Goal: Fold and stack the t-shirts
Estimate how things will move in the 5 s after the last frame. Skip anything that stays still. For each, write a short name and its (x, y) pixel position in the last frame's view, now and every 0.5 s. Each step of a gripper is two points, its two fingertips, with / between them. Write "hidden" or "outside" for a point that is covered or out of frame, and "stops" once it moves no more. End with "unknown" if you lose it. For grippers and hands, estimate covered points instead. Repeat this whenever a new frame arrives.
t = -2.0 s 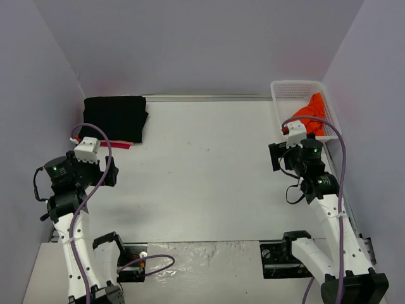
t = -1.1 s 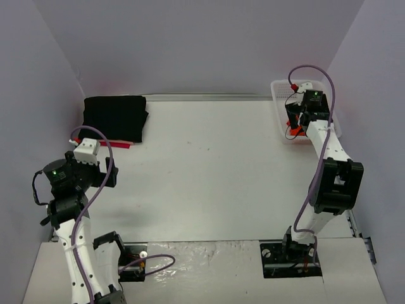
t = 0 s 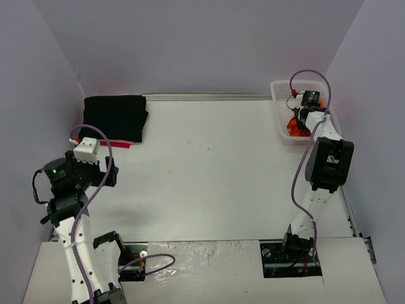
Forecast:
orange t-shirt: (308, 119) (268, 115) (221, 144) (199, 168) (199, 168) (199, 168) (206, 163) (224, 159) (226, 159) stops
robot's left gripper: (93, 166)/(116, 170) (92, 166)/(116, 169) (92, 166)/(116, 169) (99, 148)/(120, 155) (103, 154)/(122, 159) (103, 156)/(123, 161) (104, 155)/(123, 160) (137, 148)/(152, 159) (194, 178)/(198, 196) (200, 191)/(204, 209) (211, 197)/(211, 197)
robot's right gripper: (303, 129)/(303, 129) (280, 85)/(280, 85) (235, 129)/(250, 115) (224, 158)/(234, 144) (190, 166)/(196, 153) (194, 158)/(194, 158) (228, 116)/(228, 116) (268, 130)/(268, 130) (270, 130)/(270, 130) (269, 134)/(269, 134) (271, 140)/(271, 140)

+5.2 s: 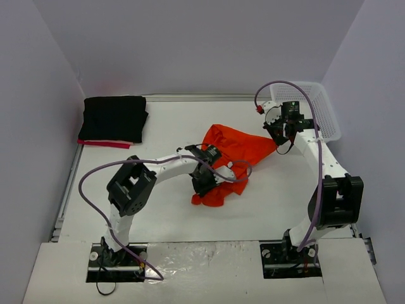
orange t-shirt: (229, 160) (206, 150) (202, 147) (202, 135) (221, 137) (232, 153) (216, 162) (198, 163) (199, 164) (198, 166) (196, 168)
robot's left gripper: (202, 195)/(202, 195) (136, 118)/(136, 118) (136, 128)/(136, 128) (126, 113)/(126, 113) (124, 109)/(124, 109) (140, 136)/(140, 136) (138, 157)/(138, 157) (140, 159)/(140, 159) (145, 167)/(145, 167) (148, 189)/(150, 198) (144, 171)/(152, 183)
robot's right gripper: (274, 140)/(274, 140) (283, 124)/(283, 124) (288, 119)/(288, 119) (294, 103)/(294, 103) (325, 90)/(325, 90) (313, 84)/(313, 84) (243, 103)/(258, 95) (253, 134)/(268, 126) (240, 139)/(251, 133) (230, 133)/(240, 129) (232, 134)/(240, 131)

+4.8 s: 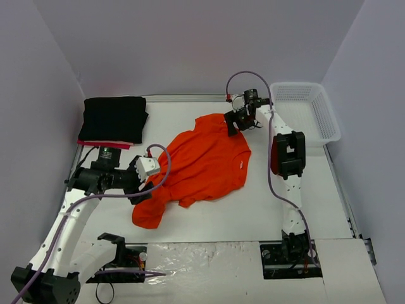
orange t-shirt: (196, 168) (197, 168) (199, 168) (201, 167) (202, 167) (201, 168) (196, 156) (195, 173) stops
robot's left gripper: (145, 181)/(151, 195) (145, 170)/(152, 180) (150, 180)/(155, 187) (154, 164)/(158, 169) (157, 172)/(159, 175) (152, 169)/(152, 169) (136, 149)/(137, 150) (135, 172)/(139, 183) (148, 160)/(154, 167) (150, 159)/(156, 165) (154, 164)/(154, 164)
robot's right gripper: (229, 134)/(239, 130) (239, 134)/(239, 134) (248, 142)/(248, 142) (252, 146)/(252, 146) (253, 148)/(253, 148) (256, 141)/(256, 141) (263, 124)/(263, 124) (264, 131)/(264, 131) (262, 138)/(262, 138) (261, 144)/(261, 144) (260, 144)/(260, 144)

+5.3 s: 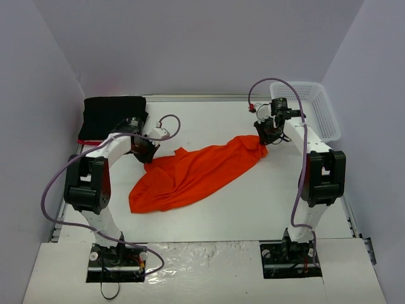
orange t-shirt: (194, 175) (193, 165) (193, 153) (199, 139) (205, 143) (205, 153) (204, 119) (206, 120) (208, 144) (208, 155) (209, 165)
robot's left gripper: (151, 162)/(151, 162) (132, 127)/(132, 127) (120, 132)/(120, 132) (103, 115)/(103, 115) (87, 111)/(87, 111) (110, 104)/(110, 104) (108, 80)/(108, 80) (89, 107)/(89, 107) (101, 88)/(101, 88) (122, 115)/(140, 125) (105, 109)/(127, 121)
robot's right gripper: (261, 144)/(261, 144) (275, 118)/(275, 118) (282, 116)/(282, 116) (295, 100)/(295, 100) (324, 101)/(324, 101) (291, 89)/(291, 89) (297, 66)/(297, 66) (322, 92)/(322, 92) (308, 74)/(308, 74) (262, 114)/(281, 108) (259, 120)/(265, 117)

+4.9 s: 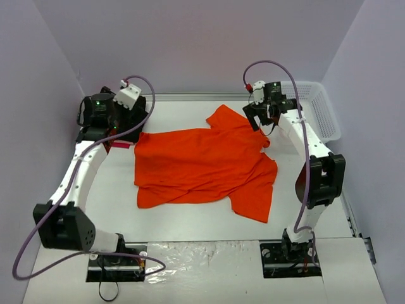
orange t-shirt: (209, 165) (209, 165) (209, 164) (213, 162) (220, 156) stops
robot's left gripper: (108, 106)/(129, 118) (110, 124)/(131, 135) (110, 125)/(130, 136) (114, 128)/(134, 139) (120, 132)/(138, 143) (123, 132)/(141, 144) (131, 157)/(143, 175) (143, 184)/(150, 202) (147, 176)/(155, 194) (148, 180)/(156, 196) (151, 186)/(155, 195)
robot's right gripper: (255, 125)/(273, 117) (250, 117)/(250, 117) (236, 130)/(236, 130) (237, 121)/(237, 121) (260, 116)/(260, 116) (252, 120)/(253, 120) (258, 120)/(267, 116) (271, 147)/(281, 144) (274, 153)/(284, 149) stops

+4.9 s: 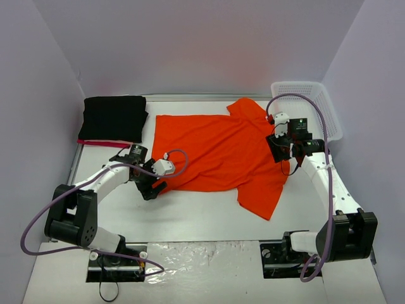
robot's left gripper: (149, 184)/(155, 197) (154, 194)/(154, 194) (154, 188)/(154, 188) (151, 178)/(151, 178) (153, 177)/(153, 177) (153, 181)/(153, 181) (149, 174)/(151, 177) (149, 177)/(152, 183) (150, 183)/(152, 189) (151, 188)/(152, 190) (152, 190)/(152, 190)
robot's right gripper: (274, 155)/(283, 152) (274, 157)/(283, 154) (274, 159)/(283, 155) (274, 160)/(282, 156) (273, 161)/(281, 158) (273, 162)/(281, 159) stops

